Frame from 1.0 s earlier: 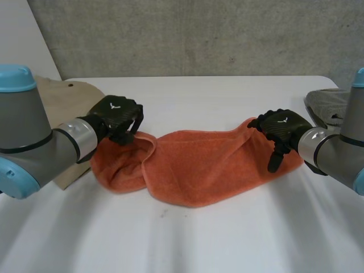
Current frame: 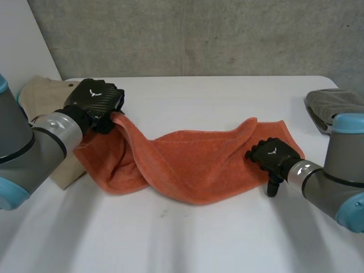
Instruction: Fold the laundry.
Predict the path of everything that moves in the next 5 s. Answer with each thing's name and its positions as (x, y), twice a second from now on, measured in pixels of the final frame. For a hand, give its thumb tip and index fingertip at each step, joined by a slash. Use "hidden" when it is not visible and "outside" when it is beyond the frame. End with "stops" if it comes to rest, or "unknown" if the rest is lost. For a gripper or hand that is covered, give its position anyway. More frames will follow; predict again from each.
orange towel: (188, 158) (179, 151) (185, 159) (188, 162) (191, 165) (193, 168) (191, 169) (189, 169) (190, 137) (196, 57) (202, 118)
left robot hand: (113, 125)/(118, 112) (105, 117)/(109, 101) (116, 129)/(121, 114) (122, 139)/(126, 124) (128, 149)/(132, 134) (132, 156)/(136, 141) (127, 151)/(132, 136) (125, 149)/(131, 134) (114, 113)/(118, 97) (85, 22)/(86, 3) (108, 124)/(110, 110)
right robot hand: (271, 194)/(247, 156) (321, 102)/(308, 85) (268, 160)/(254, 128) (265, 149)/(249, 120) (262, 137)/(243, 112) (264, 130)/(245, 106) (287, 143)/(275, 113) (292, 173)/(281, 142) (293, 137)/(286, 108) (320, 24)/(316, 6) (305, 126)/(291, 108)

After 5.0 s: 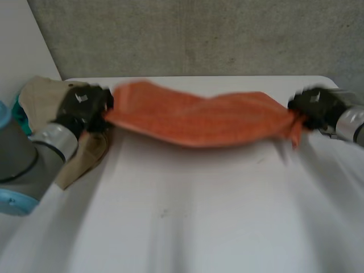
orange towel: (202, 118) (210, 138) (210, 138) (207, 144) (202, 135) (199, 52) (212, 133) (207, 129) (203, 127) (202, 132) (207, 157)
left robot hand: (108, 124)/(110, 110) (105, 141)/(110, 125) (103, 139)/(107, 124) (92, 140)/(97, 123) (92, 115)/(98, 102) (82, 73)/(86, 57) (104, 128)/(108, 113) (99, 128)/(104, 113) (99, 127)/(103, 113) (97, 146)/(103, 132) (93, 162)/(101, 149)
right robot hand: (305, 126)/(291, 108) (307, 168)/(289, 133) (294, 178)/(283, 147) (313, 166)/(300, 143) (329, 118)/(311, 101) (316, 75)/(305, 54) (316, 152)/(301, 119) (311, 163)/(297, 136) (305, 160)/(292, 140) (314, 160)/(301, 144) (330, 168)/(314, 152)

